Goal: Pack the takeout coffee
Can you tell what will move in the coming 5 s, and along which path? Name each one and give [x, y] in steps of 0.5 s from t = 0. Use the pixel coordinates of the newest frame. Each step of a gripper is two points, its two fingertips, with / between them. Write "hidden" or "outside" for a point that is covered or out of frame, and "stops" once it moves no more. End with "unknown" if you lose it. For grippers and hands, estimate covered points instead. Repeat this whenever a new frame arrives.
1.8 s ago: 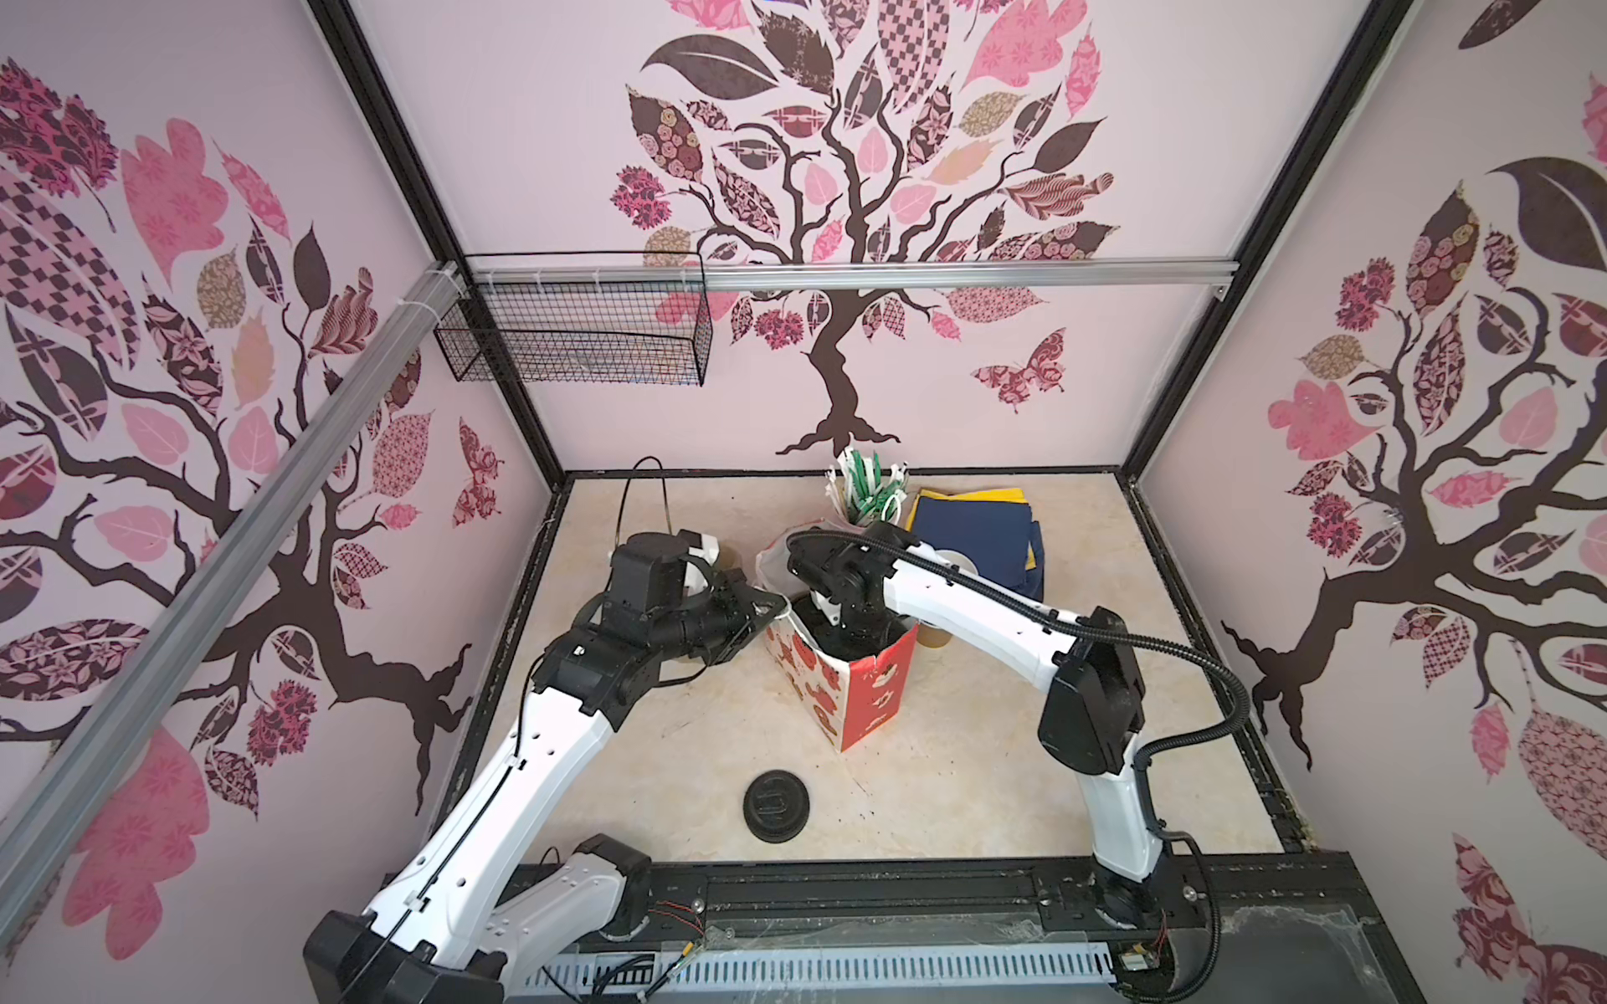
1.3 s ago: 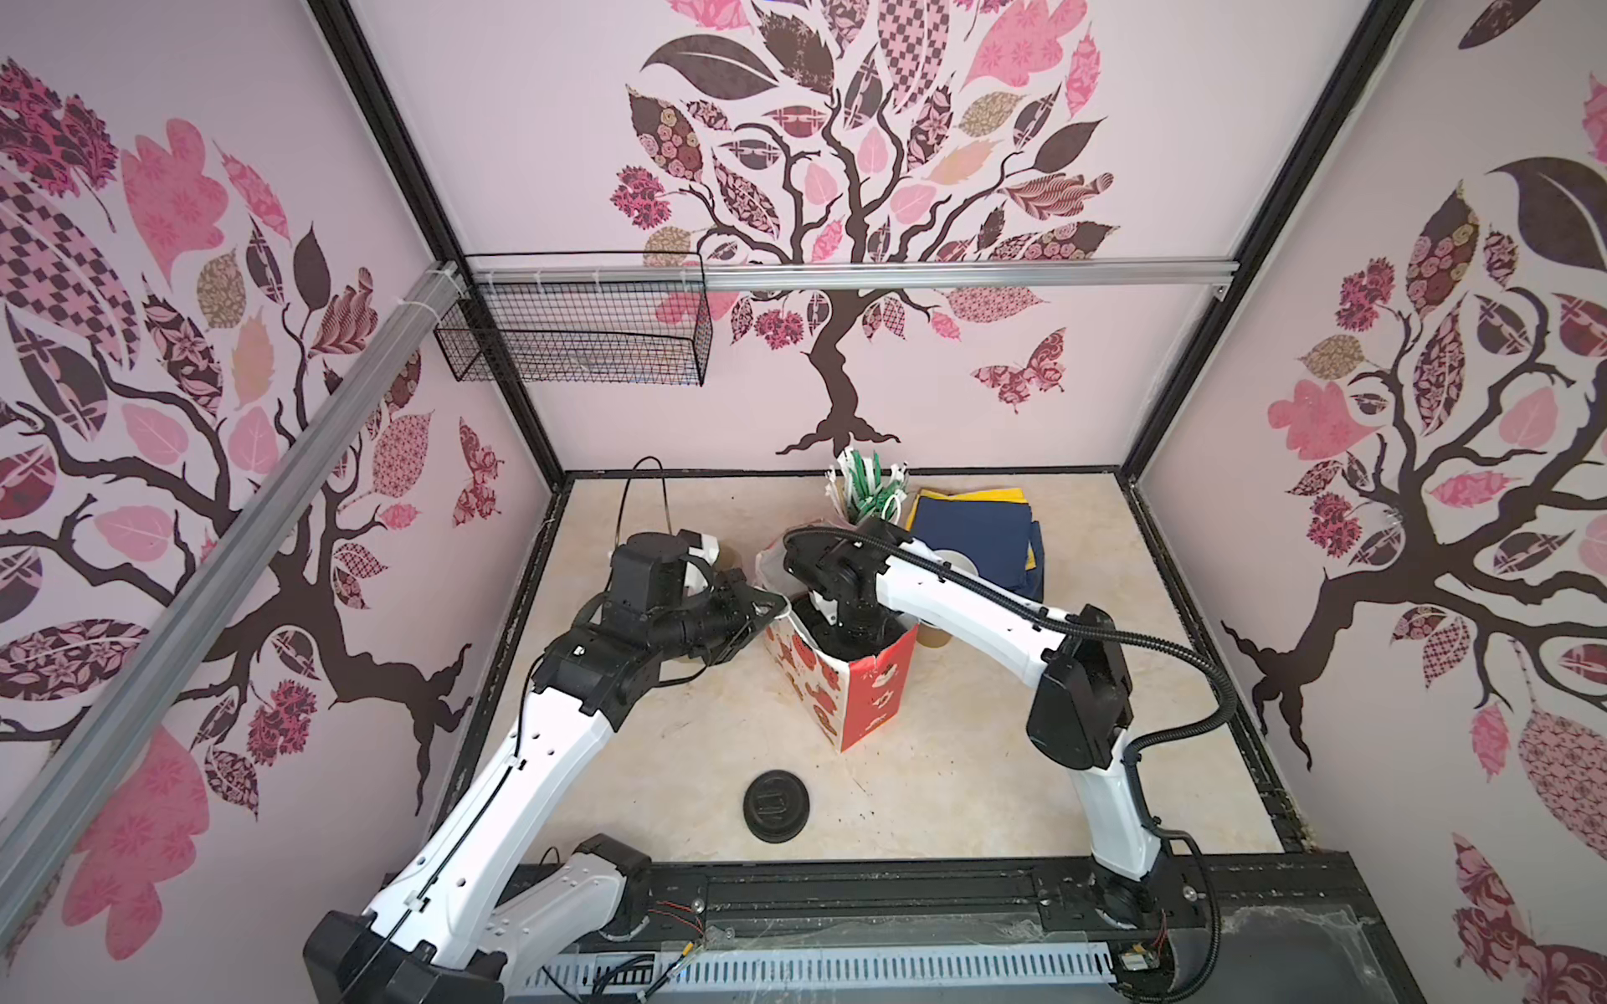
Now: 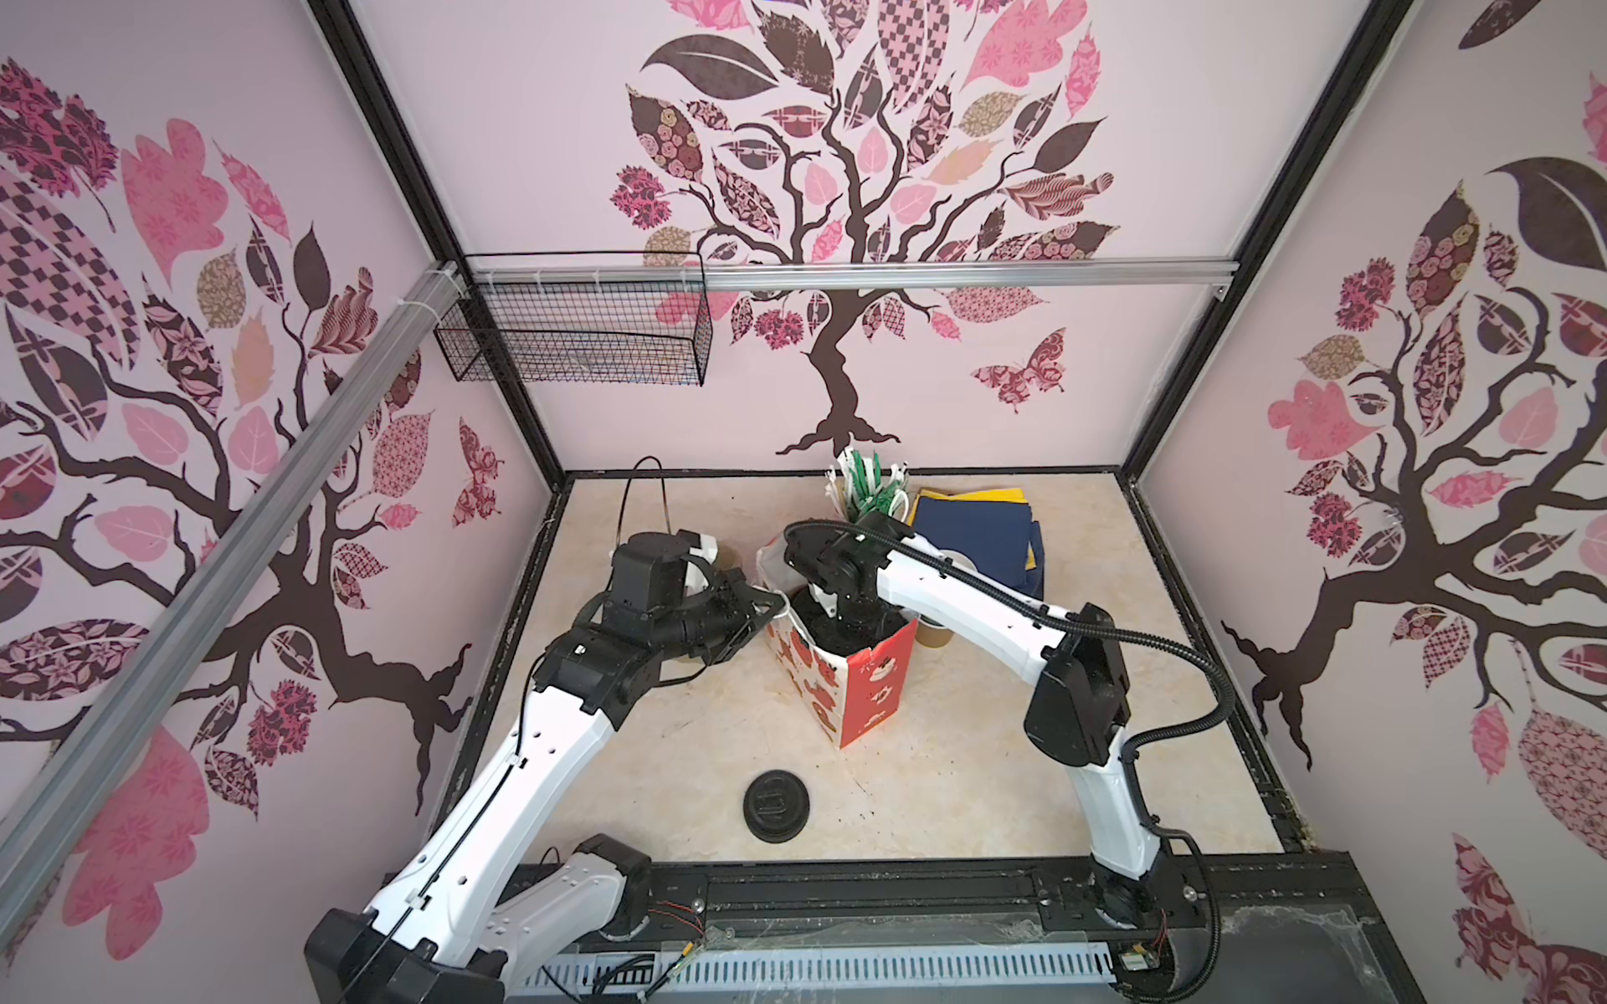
red and white paper bag: [836, 643] [839, 640] [838, 650] [835, 655] [829, 654] [821, 650] [821, 650] [821, 650] [823, 649] [834, 639] [860, 621]
coffee cup with black lid: hidden [811, 607] [813, 612] hidden hidden [796, 627] [796, 627] [796, 627] [797, 626] [812, 618] [848, 599]
robot's left gripper: [782, 603]/[783, 602] [782, 606]/[783, 605] [783, 609]/[783, 608] [780, 613]/[781, 612] [763, 616]/[763, 615] [759, 619]/[759, 618] [757, 622]/[758, 621] [757, 624]/[758, 623] [754, 624]/[759, 619] [751, 615]/[770, 593] [753, 607]/[775, 583]
robot's right gripper: [827, 673]/[879, 647] [829, 663]/[883, 638] [833, 656]/[889, 631] [838, 646]/[891, 625] [827, 626]/[880, 609] [797, 619]/[854, 600] [798, 569]/[849, 549] [852, 590]/[899, 575] [856, 581]/[860, 580] [881, 576]/[882, 576] [888, 578]/[908, 573]

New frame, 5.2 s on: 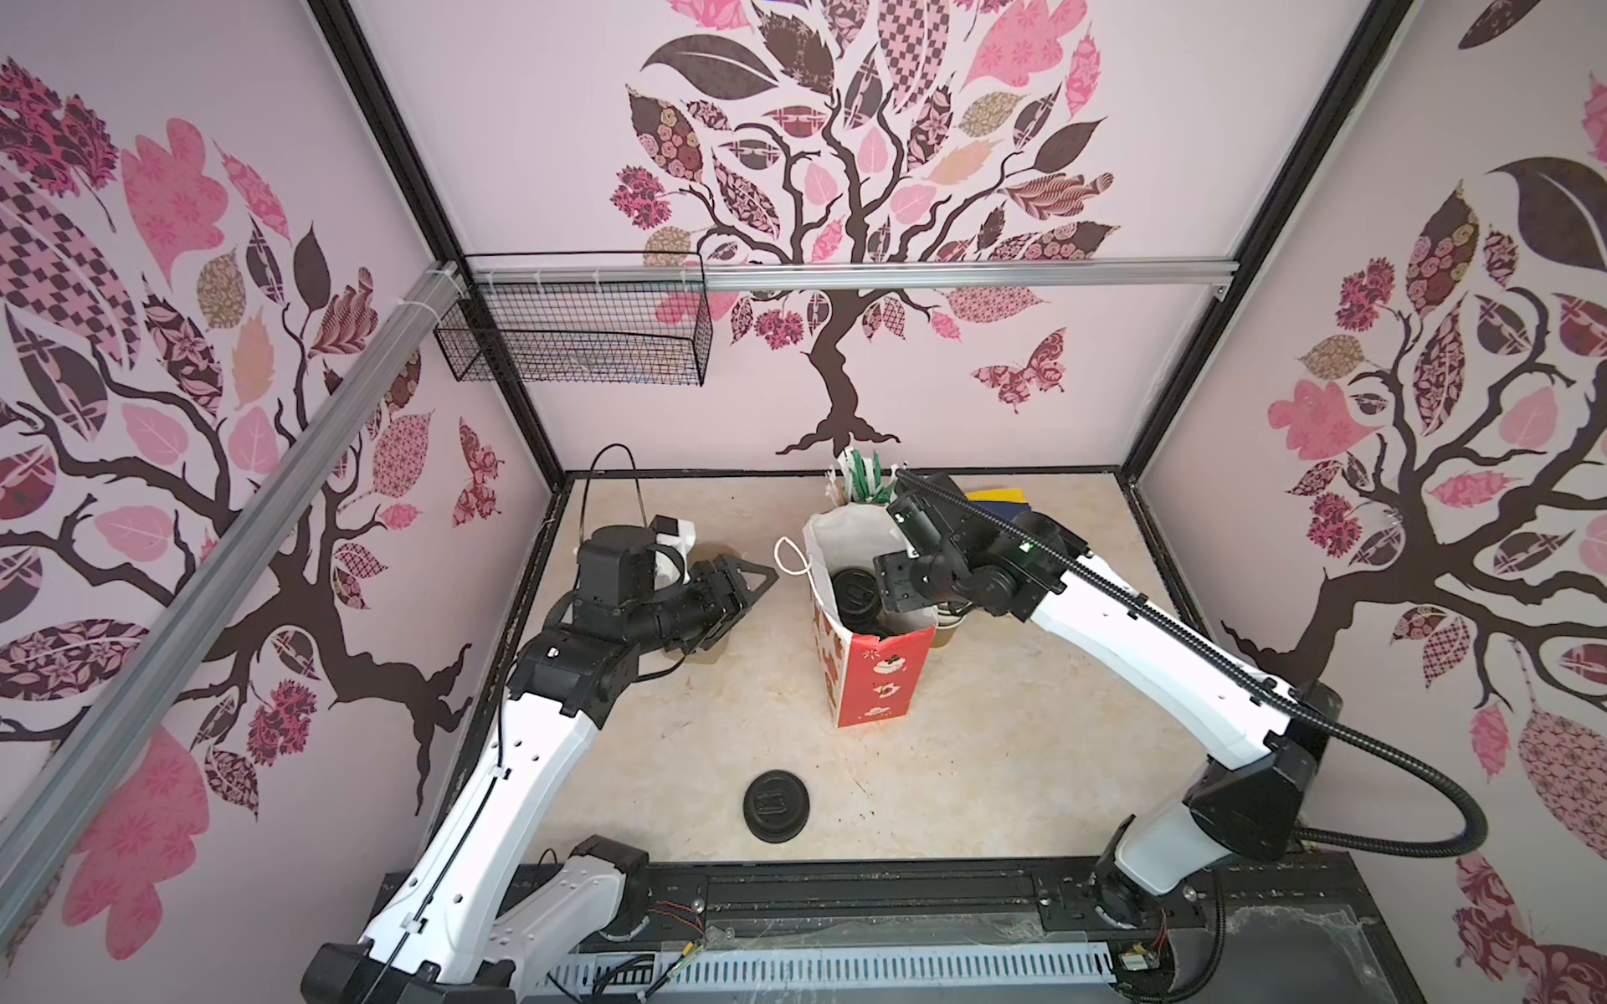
red and white paper bag: [869, 617] [869, 617] [869, 617] [869, 617] [869, 617] [866, 617] [860, 617] [829, 623] stops
coffee cup with black lid: [856, 597] [856, 597] [856, 597] [856, 597] [856, 597] [854, 598] [847, 600] [814, 604] stops
robot's left gripper: [750, 601]/[775, 575] [719, 593]/[752, 561] [699, 585]/[734, 551] [748, 569]/[786, 535] [786, 575]/[824, 557] [802, 576]/[819, 568] [806, 573]/[807, 572] [763, 584]/[764, 584] [746, 591]/[770, 575] stops
robot's right gripper: [879, 580]/[926, 570] [924, 544]/[989, 534] [983, 473]/[1022, 483] [926, 465]/[952, 470] [930, 462]/[957, 467] [934, 481]/[961, 486] [938, 476]/[966, 481] [924, 468]/[952, 471] [880, 493]/[903, 493] stops

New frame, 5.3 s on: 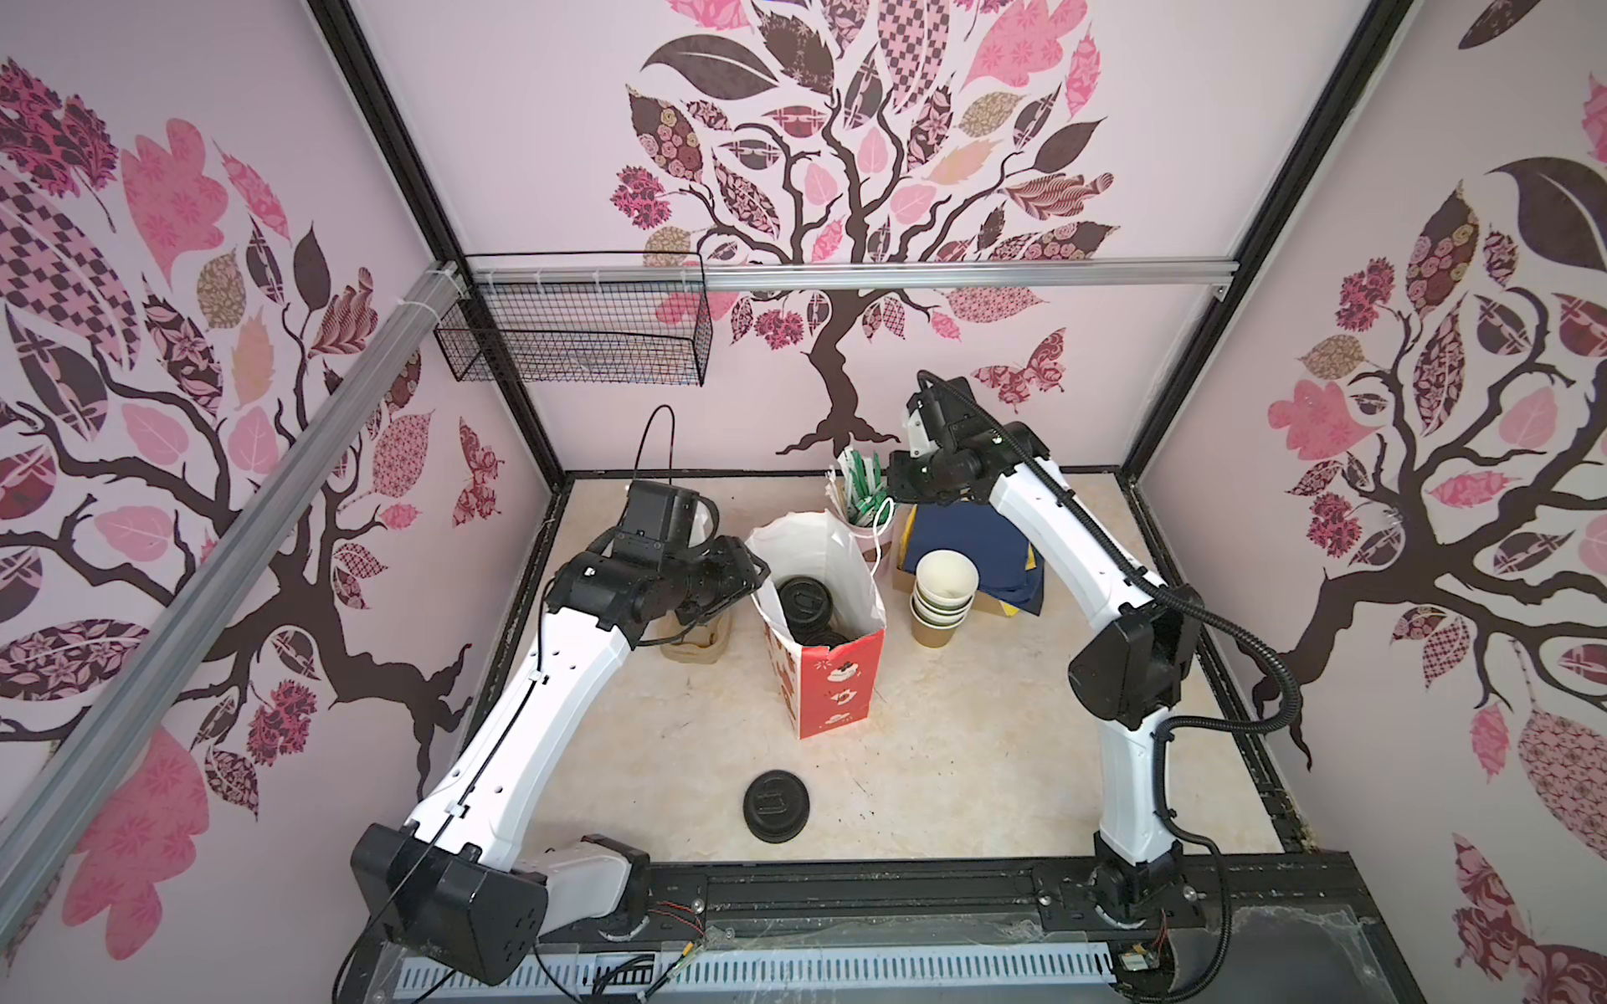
thin green straw: [876, 489] [879, 492] [884, 493] [897, 487] [933, 462] [938, 457] [866, 532] [818, 590] [805, 605] stops
robot's right gripper: [892, 486]/[892, 486] [896, 489]/[896, 489] [910, 462]/[910, 462] [914, 452]/[915, 452] [977, 424]/[977, 424] [986, 405]/[986, 405] [859, 506]/[859, 506] [835, 560]/[835, 560] [802, 558]/[804, 558] [817, 515]/[855, 508] [902, 482]/[924, 484]

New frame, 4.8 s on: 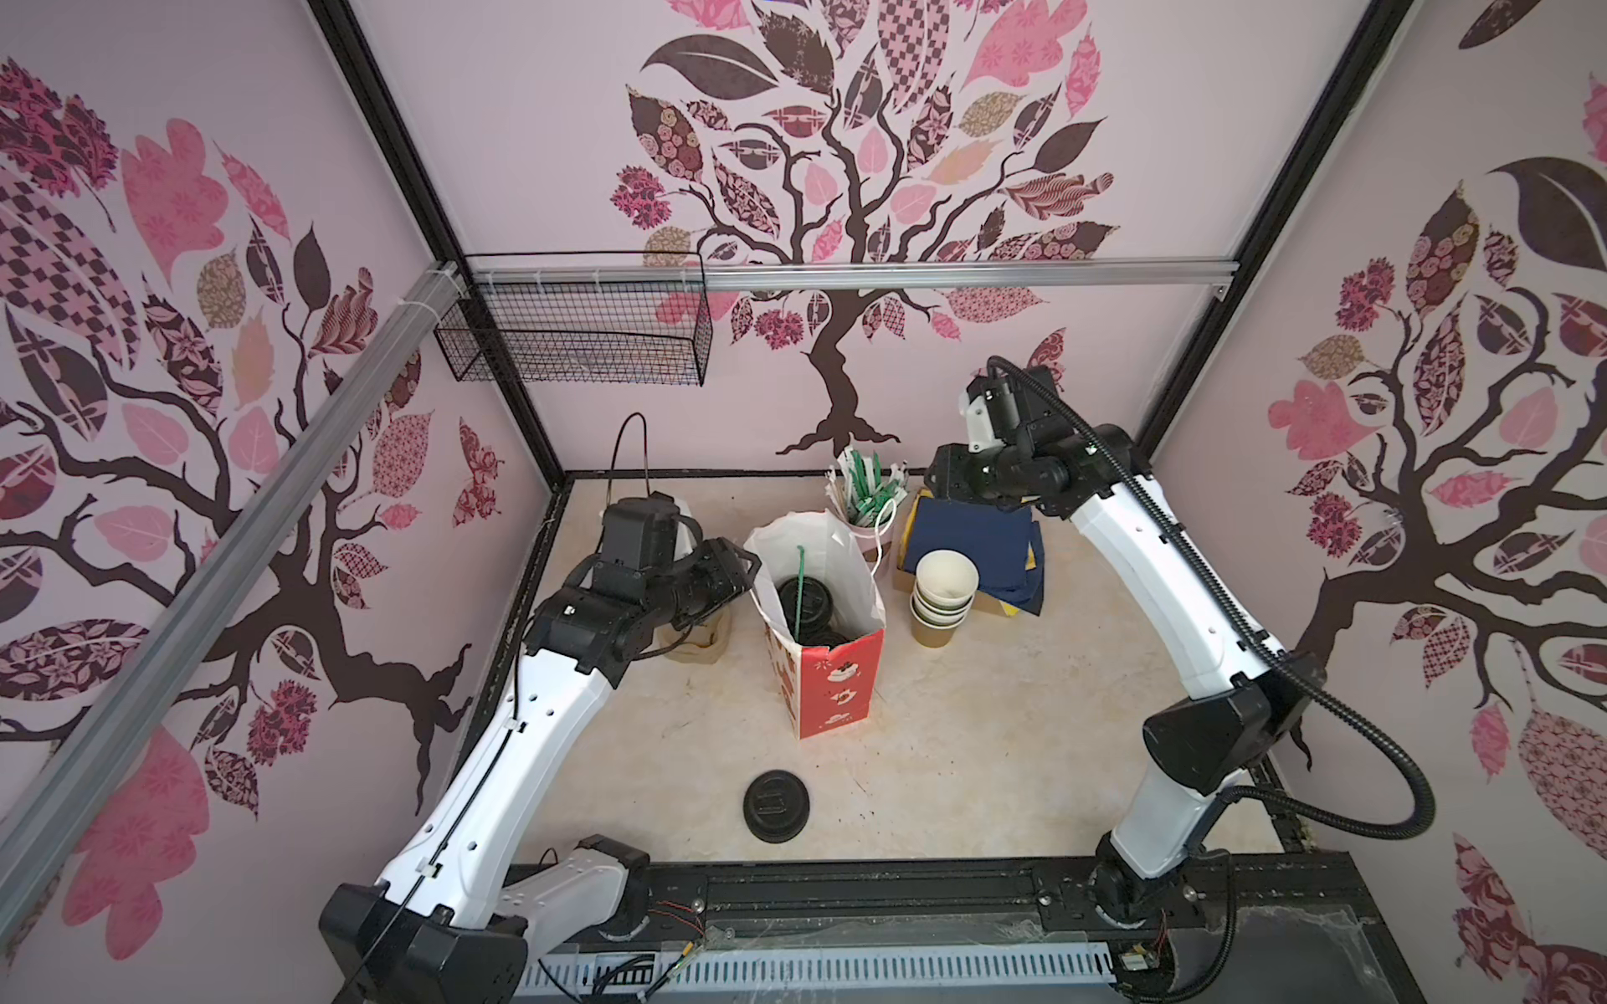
wide green straw: [871, 482] [871, 482] [871, 482] [871, 482] [871, 482] [876, 476] [882, 469] [884, 442] [901, 409] [864, 486] [837, 597]
robot's left gripper: [733, 579]/[758, 561] [736, 580]/[759, 563] [736, 580]/[759, 563] [736, 580]/[759, 563] [736, 580]/[759, 563] [736, 580]/[759, 563] [711, 558]/[746, 542] [759, 485]/[795, 488] [682, 489]/[724, 477] [684, 573]/[722, 547] [720, 598]/[754, 572]
robot's right gripper: [922, 479]/[953, 481] [881, 492]/[900, 494] [874, 488]/[890, 492] [879, 480]/[879, 480] [877, 479]/[881, 480] [879, 480]/[879, 480] [882, 456]/[882, 456] [905, 396]/[906, 396] [957, 345]/[957, 345] [888, 441]/[888, 441] [856, 544]/[856, 544]

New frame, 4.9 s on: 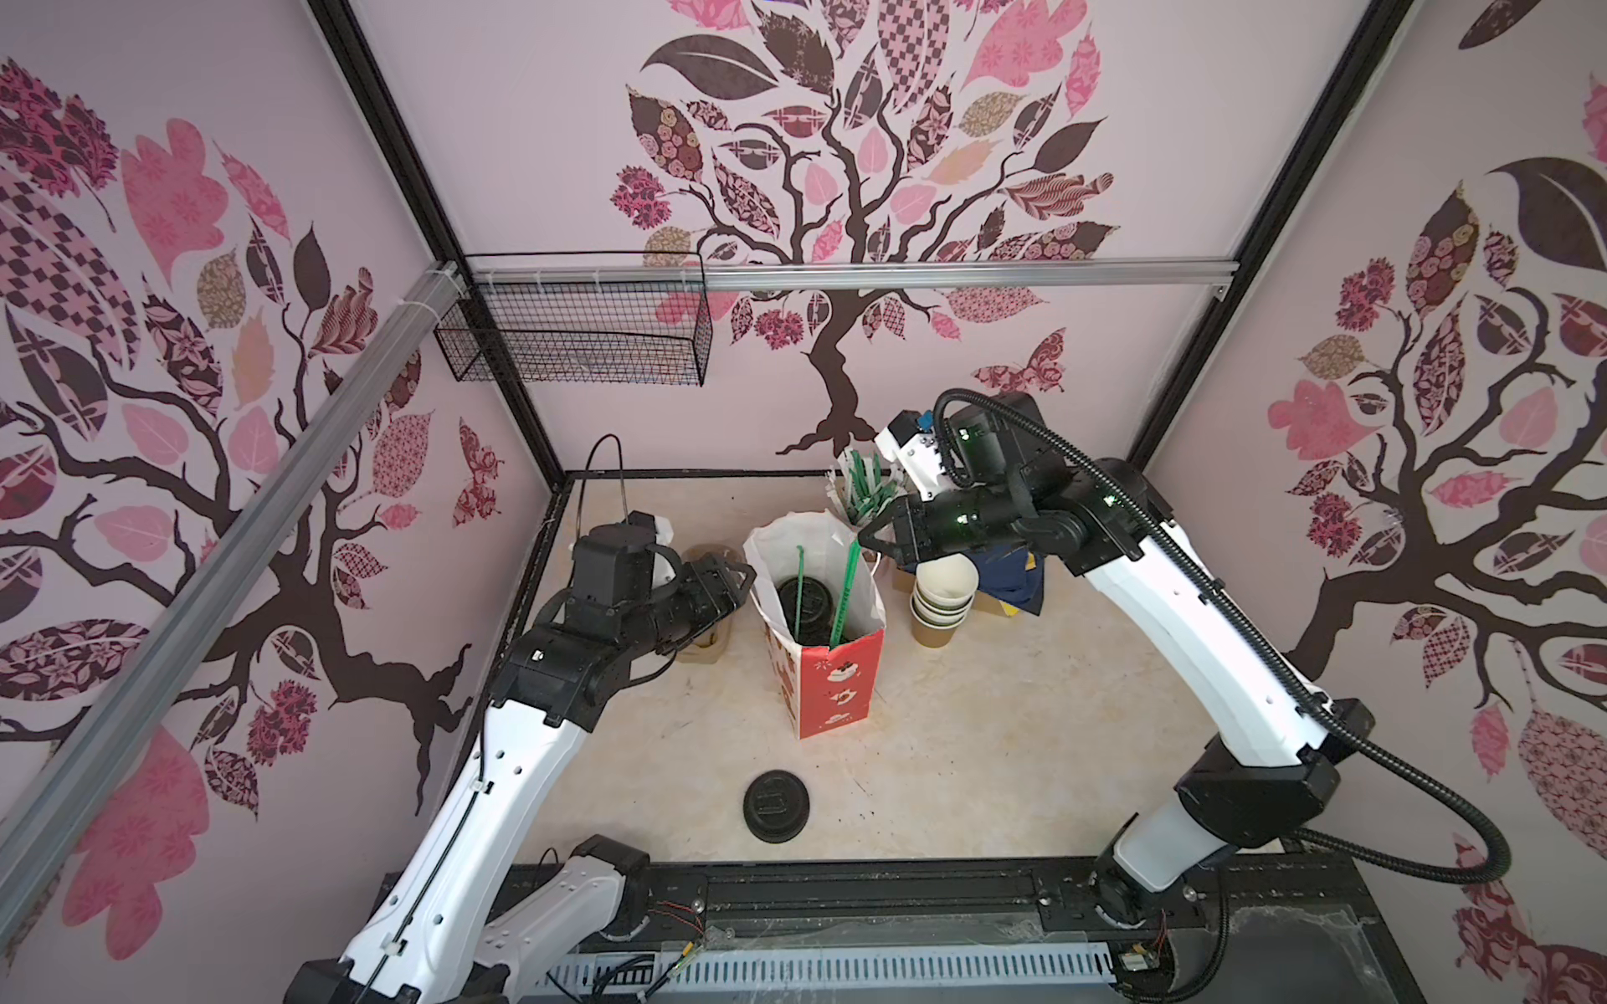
wide green straw: [844, 595] [811, 607] [797, 610] stops
robot's right gripper: [859, 539]/[860, 539] [816, 556]/[816, 556] [781, 541]/[804, 539] [804, 522]/[851, 514] [1002, 458]/[1048, 476] [1000, 537]/[1037, 554] [1014, 563]/[1032, 574] [1011, 578]/[1023, 585] stops

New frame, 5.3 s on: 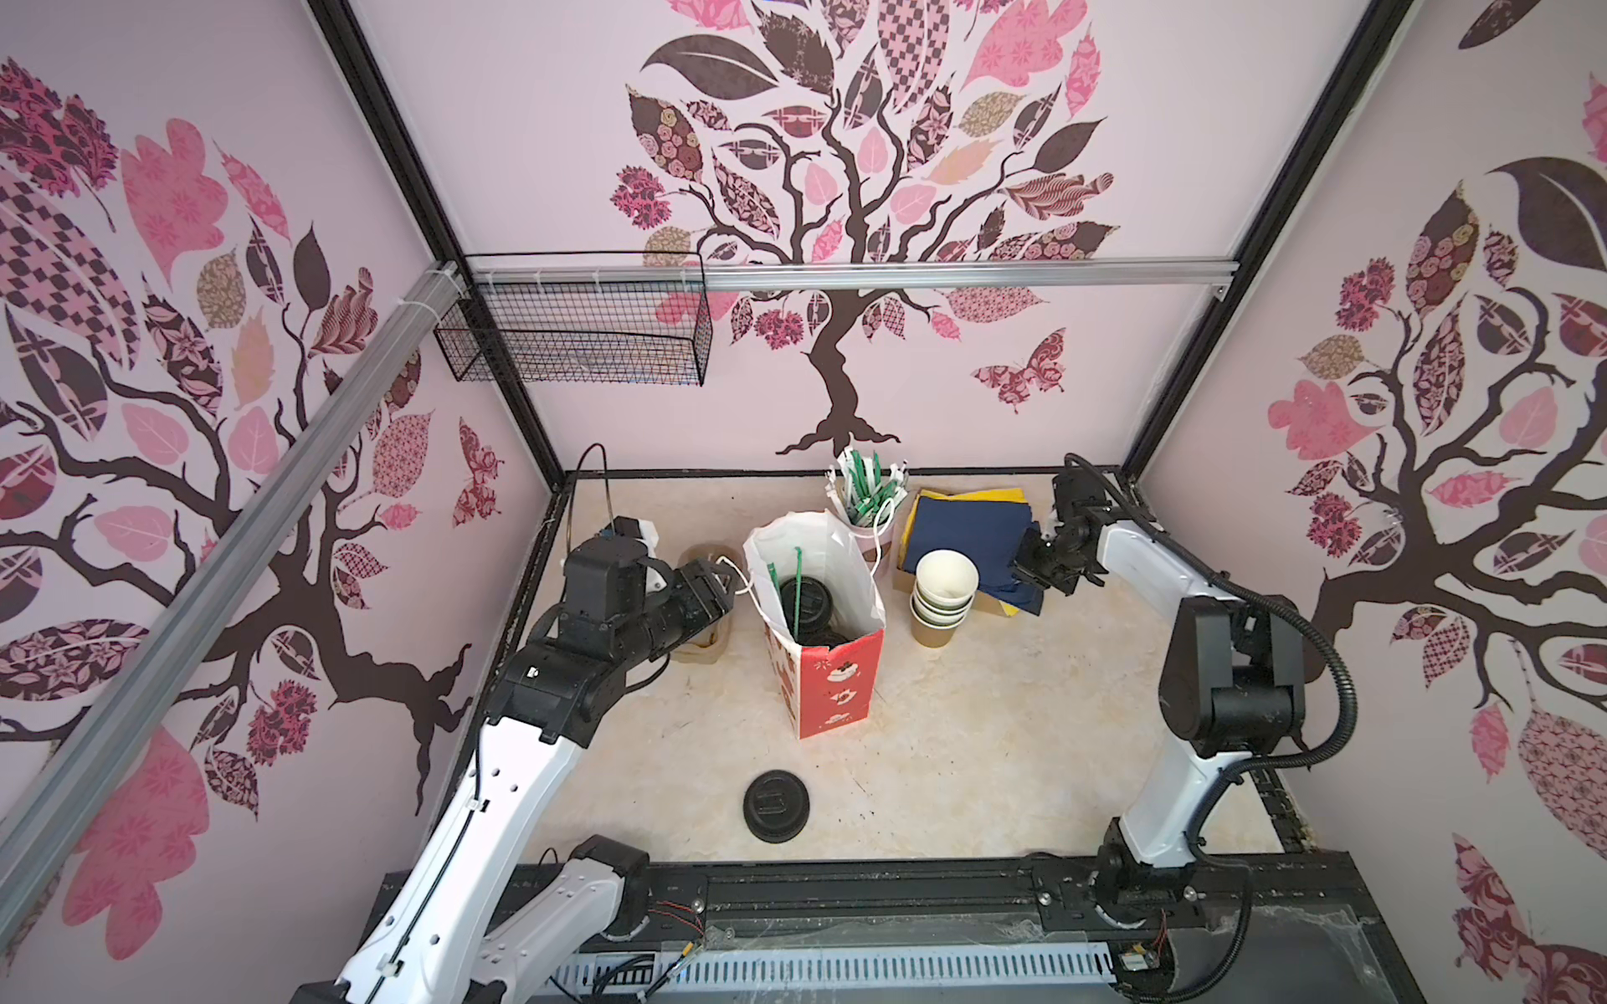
navy blue napkin: [969, 545] [1037, 519] [1056, 463] [1010, 497] [999, 502] [987, 506] [910, 535] [922, 556] [936, 546] [913, 541] [835, 544]
robot's left gripper: [704, 597]/[737, 574] [714, 527]/[756, 524] [893, 504]/[934, 544] [945, 453]/[991, 516] [960, 492]/[973, 511] [977, 513]/[979, 515] [915, 501]/[917, 502] [920, 522]/[920, 523] [915, 506]/[922, 509] [742, 478]/[800, 479] [700, 604]/[756, 580]
robot's right gripper: [1015, 574]/[1016, 574] [1062, 477]/[1062, 477] [1105, 397]/[1106, 398] [1043, 428]/[1043, 428] [1026, 438]/[1026, 438] [1026, 434]/[1029, 434] [956, 478]/[1002, 462] [920, 544]/[943, 526] [918, 547]/[924, 542] [918, 499]/[918, 499] [818, 522]/[819, 523]

